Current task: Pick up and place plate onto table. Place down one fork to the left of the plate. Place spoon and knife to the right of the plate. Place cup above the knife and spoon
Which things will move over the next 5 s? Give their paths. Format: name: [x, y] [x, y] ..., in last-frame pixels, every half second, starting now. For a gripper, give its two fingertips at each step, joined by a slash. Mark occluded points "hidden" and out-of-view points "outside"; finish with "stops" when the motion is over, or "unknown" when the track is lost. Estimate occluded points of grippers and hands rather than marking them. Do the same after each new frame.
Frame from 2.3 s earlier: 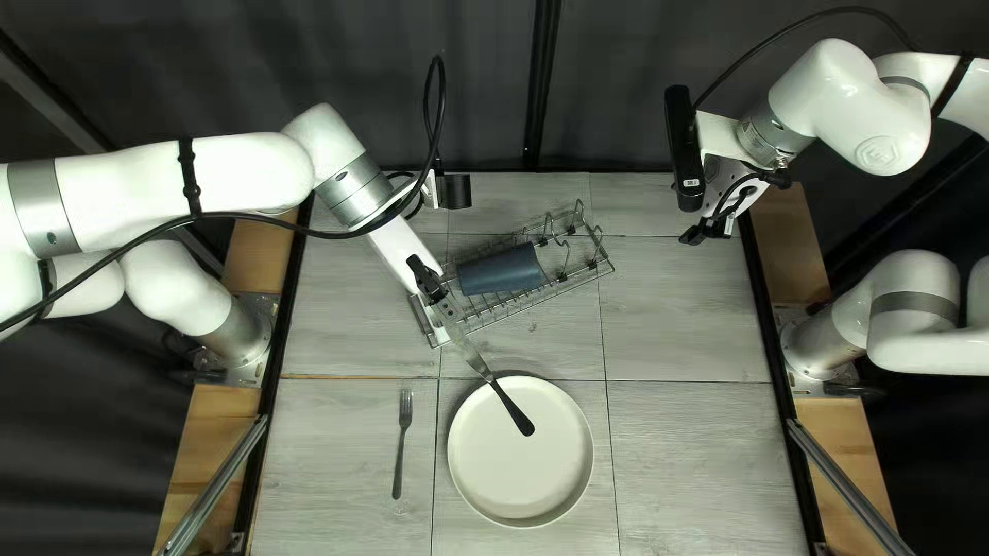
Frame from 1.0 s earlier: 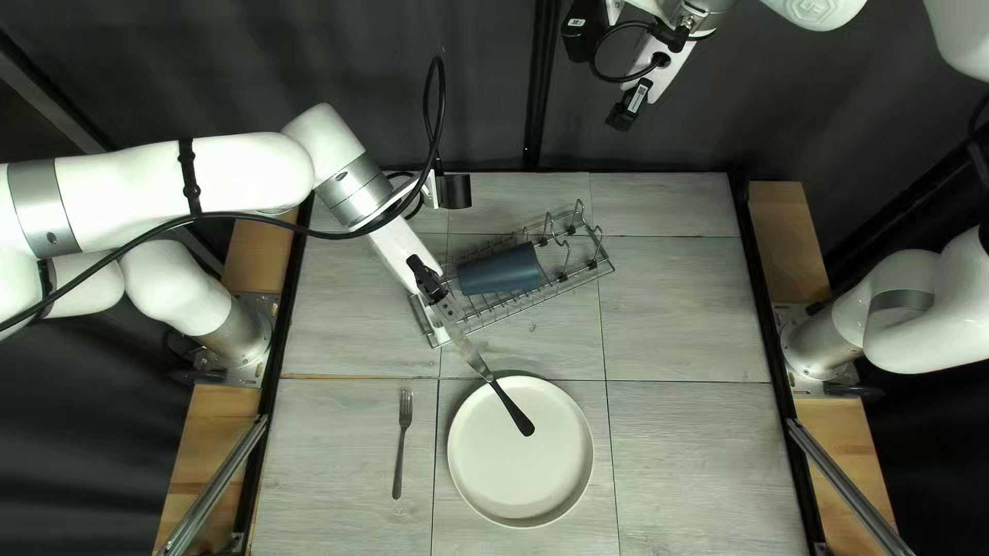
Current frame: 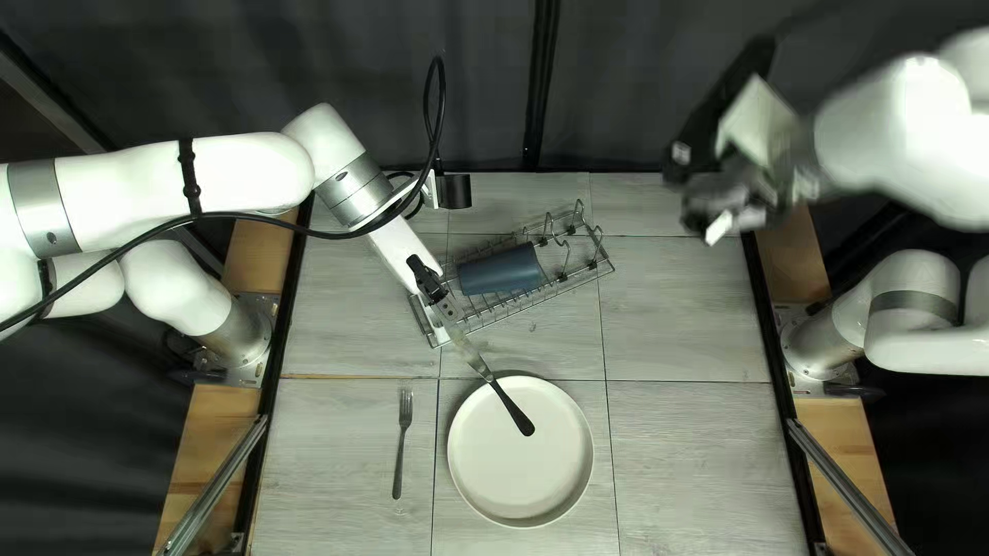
table knife: [491, 380] [491, 380] [491, 380] [491, 380] [491, 380] [491, 380] [491, 380] [491, 380] [506, 385] [543, 394] [585, 405]
robot's right gripper: [692, 221]/[730, 169] [641, 350]/[682, 295] [629, 374]/[671, 321] [576, 408]/[629, 364] [521, 443]/[573, 401] [497, 448]/[546, 405] [491, 435]/[539, 394] [510, 408]/[510, 408] [517, 410]/[517, 410] [587, 438]/[587, 438] [610, 451]/[610, 451]

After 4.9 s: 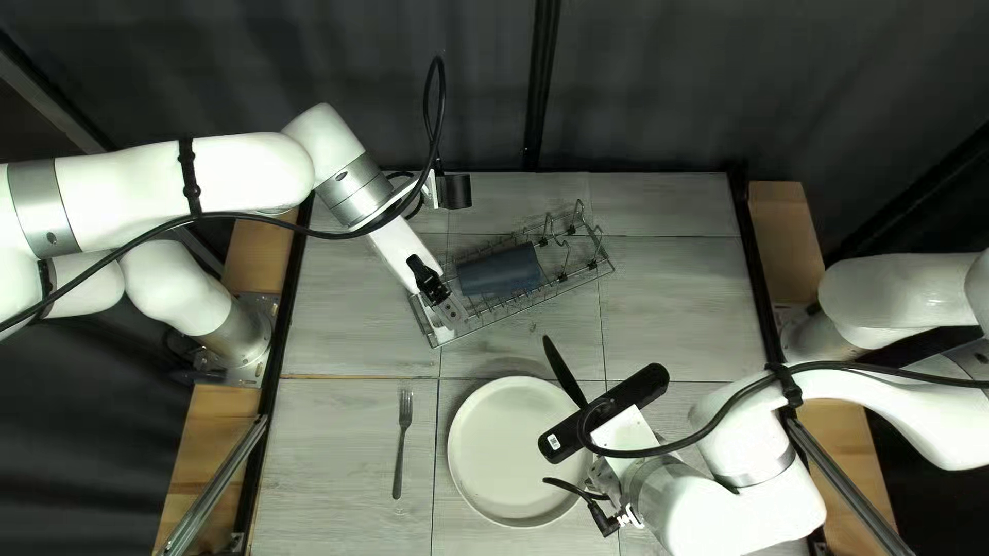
table knife: [581, 400] [606, 429] [631, 458] [630, 462] [624, 456] [622, 447] stops
robot's right gripper: [610, 451]/[610, 451] [638, 481]/[638, 481] [645, 508]/[645, 508] [633, 513]/[633, 513] [627, 495]/[627, 495] [619, 483]/[632, 483] [610, 481]/[663, 476] [641, 446]/[696, 424] [641, 446]/[696, 424] [710, 422]/[750, 377] [732, 451]/[749, 389]

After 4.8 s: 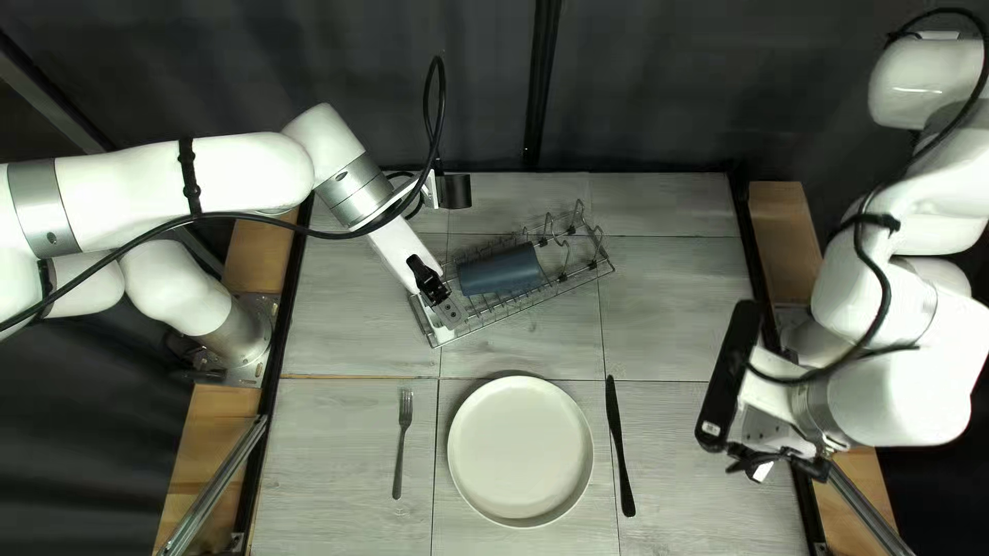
dark spoon: hidden hidden [406, 258] [406, 258] [406, 258] [408, 259] [407, 257] [405, 240] [454, 280] [501, 331] [540, 352]
robot's left gripper: [441, 302]/[455, 317] [421, 278]/[432, 296] [369, 218]/[386, 249] [365, 218]/[391, 250] [358, 220]/[397, 243] [385, 237]/[385, 237] [383, 232]/[383, 232] [371, 203]/[371, 203] [434, 235]/[434, 235] [490, 280]/[490, 280] [509, 292]/[509, 292]

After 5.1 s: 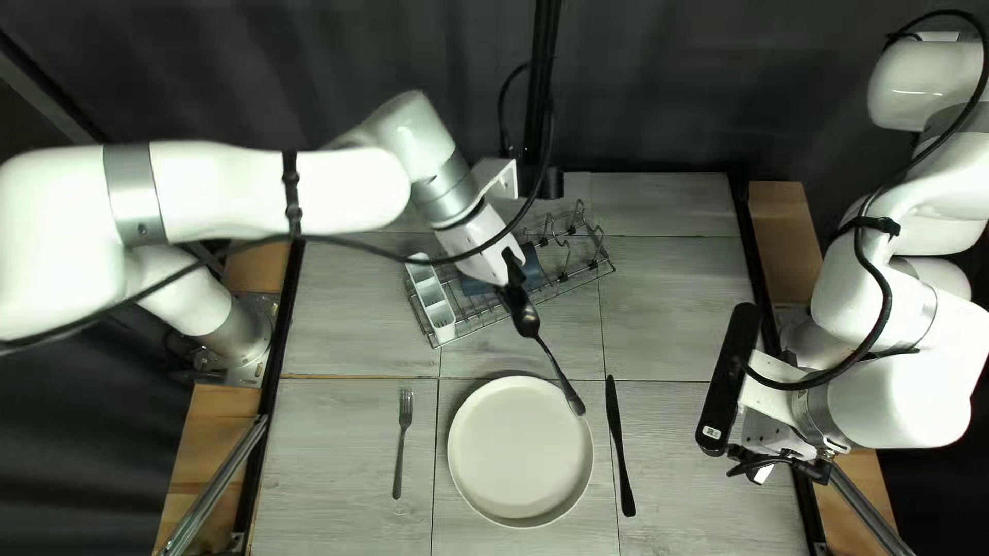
dark spoon: [549, 355] [553, 360] [553, 360] [553, 360] [553, 360] [553, 360] [553, 360] [553, 360] [579, 379] [608, 401] [632, 416]
robot's left gripper: [516, 301]/[516, 301] [518, 309]/[518, 309] [518, 309]/[518, 309] [518, 309]/[518, 309] [518, 309]/[518, 309] [518, 309]/[518, 309] [518, 309]/[518, 309] [518, 309]/[518, 309] [494, 297]/[536, 309] stops
robot's right gripper: [732, 451]/[749, 389] [732, 451]/[749, 389] [718, 454]/[736, 393] [669, 433]/[699, 378] [622, 425]/[663, 376] [574, 431]/[618, 386] [553, 425]/[597, 381] [566, 397]/[566, 397] [566, 397]/[566, 397] [623, 429]/[623, 429] [653, 455]/[653, 455]

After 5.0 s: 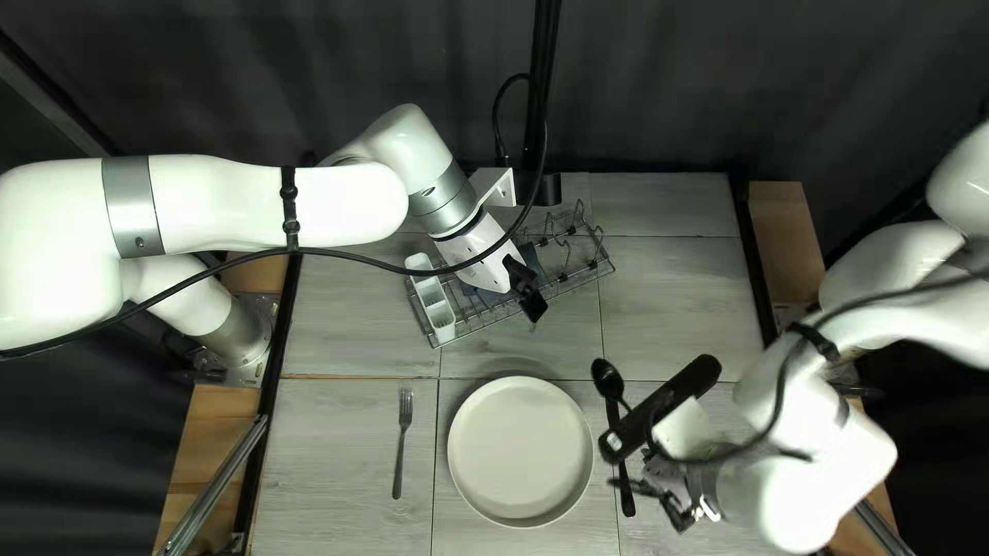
dark spoon: [634, 417] [657, 436] [666, 450] [658, 450] stops
robot's left gripper: [494, 297]/[536, 309] [494, 297]/[536, 309] [494, 297]/[536, 309] [494, 297]/[536, 309] [494, 297]/[536, 309] [494, 297]/[536, 309] [494, 297]/[536, 309] [494, 297]/[536, 309] [493, 297]/[536, 309] [478, 255]/[513, 278] [478, 255]/[513, 277]
robot's right gripper: [654, 454]/[654, 454] [679, 479]/[679, 479] [668, 488]/[668, 488] [634, 489]/[687, 485] [653, 487]/[705, 477] [685, 468]/[731, 435] [704, 479]/[733, 430] [708, 479]/[735, 428] [716, 429]/[727, 368] stops

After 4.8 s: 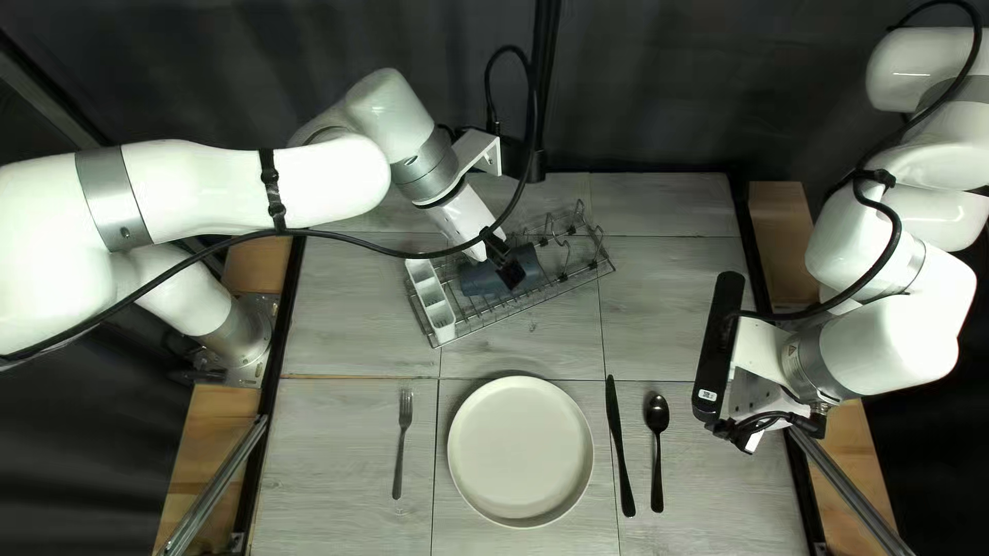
blue cup: [501, 270] [501, 270] [501, 270] [501, 270] [501, 270] [501, 275] [498, 271] [492, 287] [490, 342] [494, 369] [508, 432]
robot's left gripper: [478, 255]/[513, 277] [473, 236]/[508, 267] [473, 237]/[503, 281] [483, 246]/[507, 289] [486, 254]/[501, 297] [487, 264]/[496, 294] [490, 272]/[490, 272] [485, 294]/[485, 294] [487, 339]/[487, 339] [484, 367]/[484, 367] [503, 432]/[503, 432]

